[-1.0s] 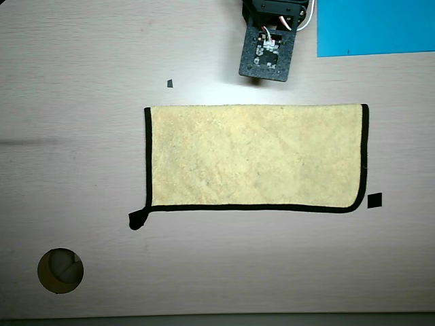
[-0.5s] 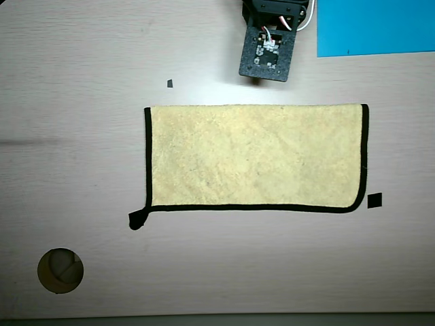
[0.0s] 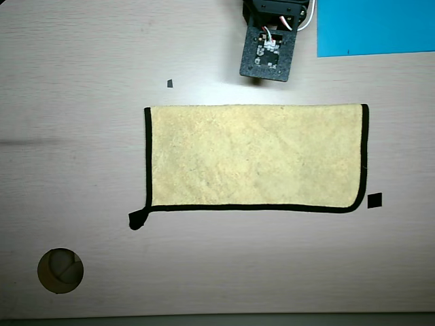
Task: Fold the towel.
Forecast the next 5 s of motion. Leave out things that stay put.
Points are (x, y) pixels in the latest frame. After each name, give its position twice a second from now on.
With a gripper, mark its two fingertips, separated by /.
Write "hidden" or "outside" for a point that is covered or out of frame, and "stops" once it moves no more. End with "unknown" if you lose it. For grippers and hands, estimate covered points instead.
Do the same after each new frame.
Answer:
yellow towel with black trim: (256, 157) (256, 157) (256, 157) (256, 157) (256, 157) (256, 157) (256, 157) (257, 158) (254, 158) (253, 155) (266, 157)
gripper: (261, 40)/(261, 40) (261, 40)/(261, 40) (261, 40)/(261, 40) (244, 57)/(245, 59) (204, 86)/(196, 103) (165, 101)/(150, 114) (163, 101)/(146, 118) (166, 115)/(153, 130) (158, 115)/(158, 115) (163, 114)/(163, 115) (205, 131)/(205, 131)

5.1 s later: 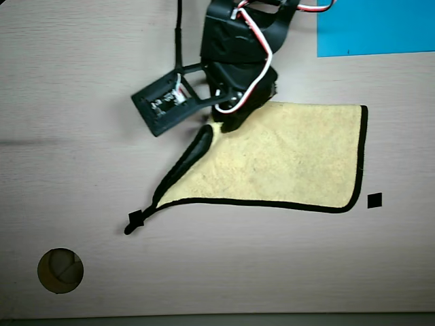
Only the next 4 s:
yellow towel with black trim: (269, 157) (285, 162) (303, 162) (316, 156) (323, 153) (321, 152) stops
gripper: (217, 132)/(218, 132) (279, 136)/(279, 136) (332, 134)/(332, 134) (357, 129)/(357, 129) (369, 116)/(369, 116) (354, 104)/(364, 111) (369, 90)/(385, 101) (328, 80)/(328, 80) (297, 60)/(297, 60)

